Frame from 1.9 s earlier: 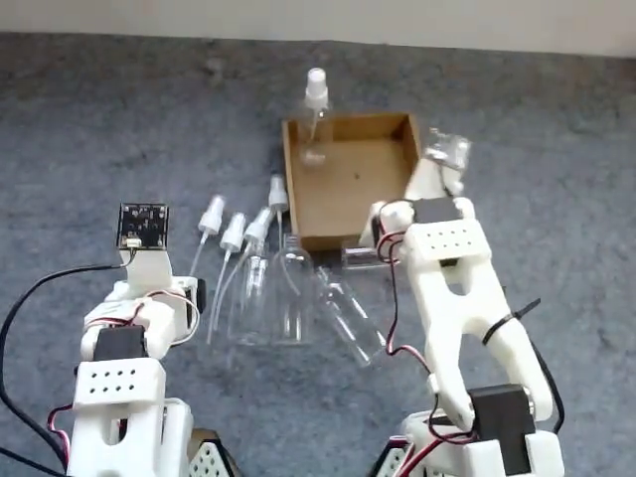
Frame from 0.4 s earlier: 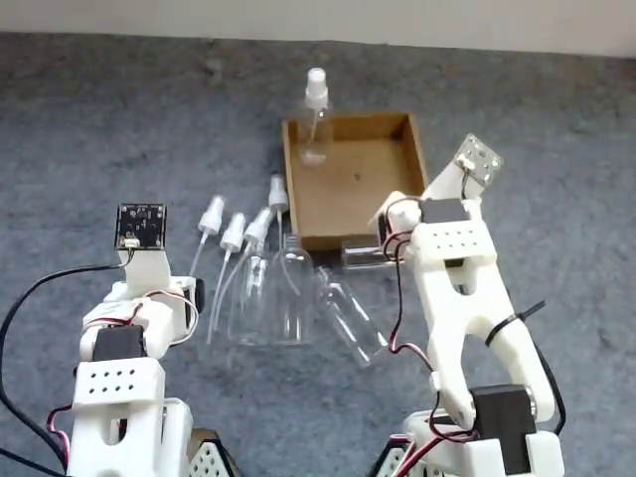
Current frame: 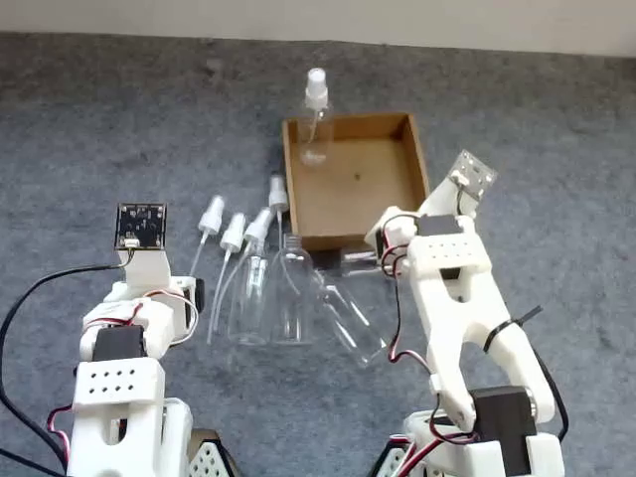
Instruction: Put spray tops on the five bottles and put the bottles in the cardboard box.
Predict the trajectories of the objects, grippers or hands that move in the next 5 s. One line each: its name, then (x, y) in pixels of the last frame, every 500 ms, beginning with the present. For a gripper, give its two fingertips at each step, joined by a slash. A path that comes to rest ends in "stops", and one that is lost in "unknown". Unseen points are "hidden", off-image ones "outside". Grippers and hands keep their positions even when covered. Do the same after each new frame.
clear plastic bottle: (385, 261) (457, 310) hidden (566, 383) hidden hidden hidden hidden hidden hidden hidden
white spray top with tube: (203, 241) (203, 241) (203, 241) (203, 241) (203, 241) (203, 241) (203, 241) (203, 241) (199, 246) (173, 262) (158, 293)
clear plastic bottle: (350, 317) (361, 310) stops
left gripper: (151, 313)/(174, 313) (151, 313)/(174, 313) (151, 313)/(174, 313) (151, 313)/(174, 313) (151, 313)/(174, 313) (151, 309)/(174, 309) (153, 287)/(178, 288) (174, 238)/(200, 241) (193, 220)/(216, 225) (175, 231)/(195, 236) (158, 257)/(178, 261)
right gripper: (394, 277)/(391, 245) (464, 322)/(455, 292) (555, 338)/(549, 310) (568, 361)/(565, 333) (558, 363)/(566, 344) (526, 332)/(552, 337) (524, 315)/(552, 323) (524, 312)/(552, 322) (525, 314)/(553, 324) (523, 320)/(551, 330) (519, 324)/(547, 334)

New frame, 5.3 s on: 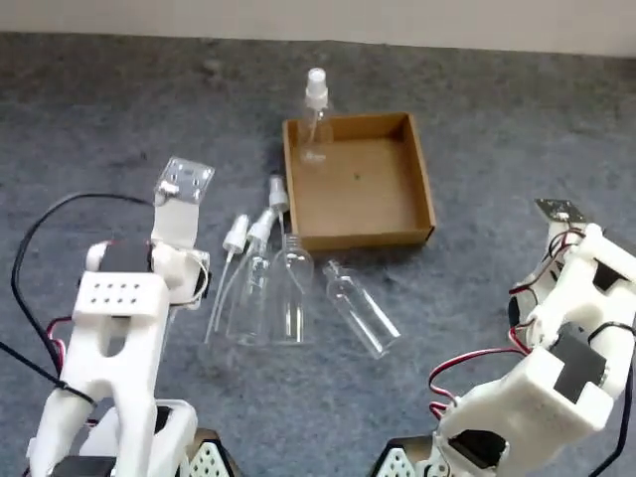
clear plastic bottle: hidden hidden hidden hidden hidden hidden (290, 303) (286, 306) (279, 310) stops
white spray top with tube: (169, 323) (172, 325) (175, 327) (176, 328) (174, 316) (166, 266) (155, 197) (160, 175) (176, 185) (194, 197) (227, 217)
left gripper: (165, 290)/(185, 294) (167, 293)/(187, 297) (169, 297)/(189, 301) (170, 298)/(190, 302) (167, 284)/(187, 287) (148, 231)/(173, 227) (120, 158)/(152, 143) (118, 138)/(154, 118) (131, 152)/(172, 131) (150, 168)/(193, 147) (191, 189)/(231, 174)
right gripper: (515, 321)/(543, 331) (518, 323)/(546, 333) (522, 325)/(550, 335) (528, 322)/(556, 332) (519, 275)/(551, 284) (437, 263)/(473, 261) (312, 293)/(350, 275) (259, 310)/(298, 284) (254, 318)/(292, 291) (249, 324)/(288, 296) (253, 320)/(291, 293)

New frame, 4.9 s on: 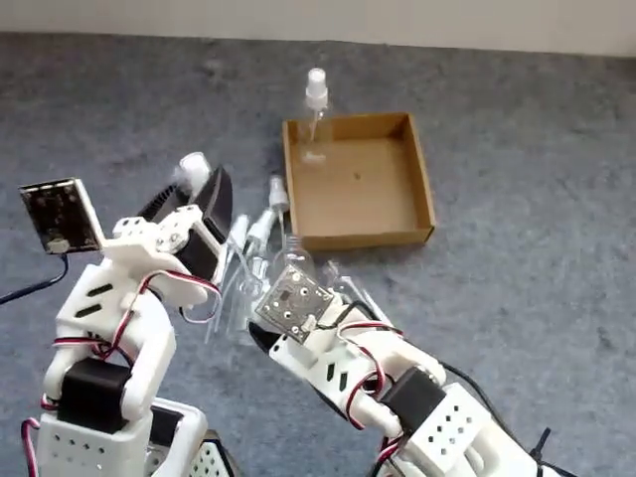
clear plastic bottle: (273, 313) (288, 296) (287, 291) (293, 282) (301, 272) (328, 239) (332, 190) (305, 187) (316, 203) (395, 146) (394, 139)
white spray top with tube: (218, 211) (263, 241) (266, 247) (277, 241) (290, 232) (325, 199) (331, 146) (302, 143) (315, 165) (403, 107) (402, 103)
left gripper: (180, 184)/(221, 166) (235, 211)/(274, 207) (238, 221)/(278, 215) (236, 226)/(278, 217) (233, 230)/(278, 217) (215, 229)/(267, 227) (227, 242)/(285, 246) (252, 259)/(316, 265) (249, 254)/(315, 256) (226, 234)/(280, 237) (223, 234)/(273, 240)
right gripper: (249, 324)/(288, 296) (265, 304)/(303, 278) (264, 302)/(303, 276) (271, 291)/(311, 266) (280, 279)/(322, 255) (304, 241)/(350, 220) (304, 191)/(355, 174) (279, 196)/(327, 174) (292, 207)/(339, 186) (375, 141)/(420, 135) (375, 118)/(417, 116)

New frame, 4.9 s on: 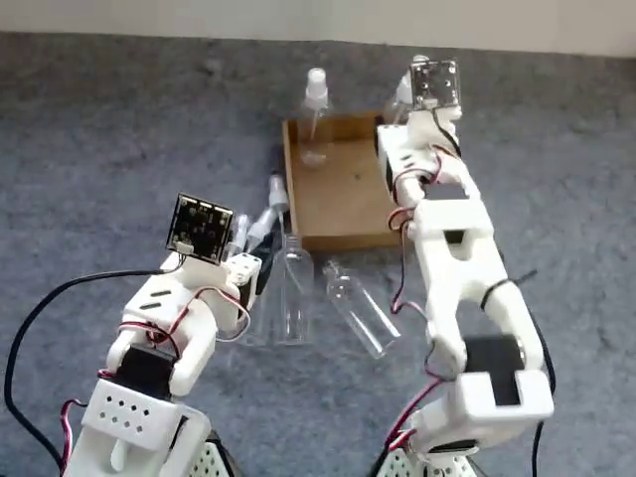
clear plastic bottle: (395, 141) (390, 129) (386, 131) (382, 135) (381, 137) (373, 159) (371, 161) (370, 158) (370, 156) (372, 158) (375, 170)
white spray top with tube: (403, 104) (396, 95) (393, 98) (391, 101) (405, 95) (417, 131) (435, 125) (440, 131) (442, 134) (447, 138) hidden
right gripper: (377, 121)/(418, 119) (371, 104)/(410, 105) (366, 109)/(406, 108) (362, 113)/(402, 111) (361, 113)/(405, 112) (363, 114)/(415, 113) (401, 134)/(447, 131) (434, 134)/(468, 147) (439, 130)/(467, 156) (428, 135)/(456, 162) (445, 148)/(467, 167)

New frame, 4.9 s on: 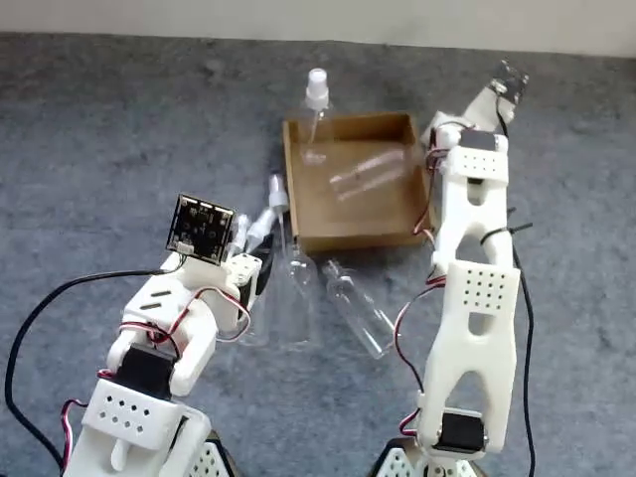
clear plastic bottle: (376, 171) (373, 168) (374, 179) (374, 173) (375, 182) (369, 196) (361, 205) (339, 210) (333, 207) (335, 215) (336, 220)
white spray top with tube: (316, 102) (316, 102) (316, 102) (316, 102) (316, 102) (316, 102) (316, 104) (311, 106) hidden (310, 207) (311, 208)
cardboard box: (358, 182) (358, 182) (358, 182) (358, 182) (358, 182) (358, 182) (358, 182) (346, 188) stops
white spray top with tube: (226, 265) (226, 265) hidden hidden hidden hidden (226, 265) (214, 267) (202, 266) stops
white spray top with tube: (242, 258) (242, 258) (242, 258) hidden hidden hidden (242, 258) (234, 261) (229, 261) (229, 261) hidden
white spray top with tube: (281, 225) (281, 225) (281, 225) (281, 225) hidden hidden (280, 225) (267, 226) (266, 226) hidden hidden
clear plastic bottle: (297, 297) (297, 297) (297, 297) (297, 297) (297, 297) (297, 297) (297, 297) (295, 311) stops
left gripper: (223, 234)/(272, 236) (223, 234)/(272, 236) (225, 232)/(272, 237) (273, 213)/(310, 243) (334, 179)/(365, 223) (356, 177)/(385, 225) (362, 185)/(391, 232) (349, 192)/(366, 219) (339, 175)/(354, 195) (319, 164)/(344, 188) (317, 169)/(347, 197)
right gripper: (433, 147)/(455, 167) (477, 151)/(499, 166) (526, 165)/(548, 175) (526, 205)/(549, 215) (523, 262)/(547, 272) (521, 284)/(544, 294) (517, 290)/(541, 300) stops

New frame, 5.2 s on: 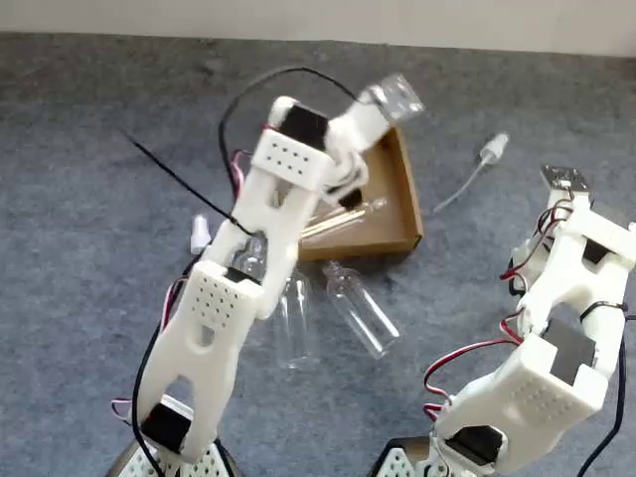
clear plastic bottle: (336, 220) (339, 197) (342, 174) (259, 198) (154, 234) (166, 233) (166, 235) stops
clear plastic bottle: hidden hidden hidden hidden (339, 162) (339, 162) (339, 162) (338, 168) (338, 177) hidden hidden
left gripper: (323, 177)/(354, 208) (329, 171)/(354, 203) (336, 166)/(355, 198) (250, 193)/(284, 216) (142, 229)/(195, 241) (173, 196)/(225, 209) (267, 170)/(315, 193) (316, 173)/(355, 201) (316, 189)/(342, 218) (249, 199)/(281, 220) (183, 210)/(221, 222)

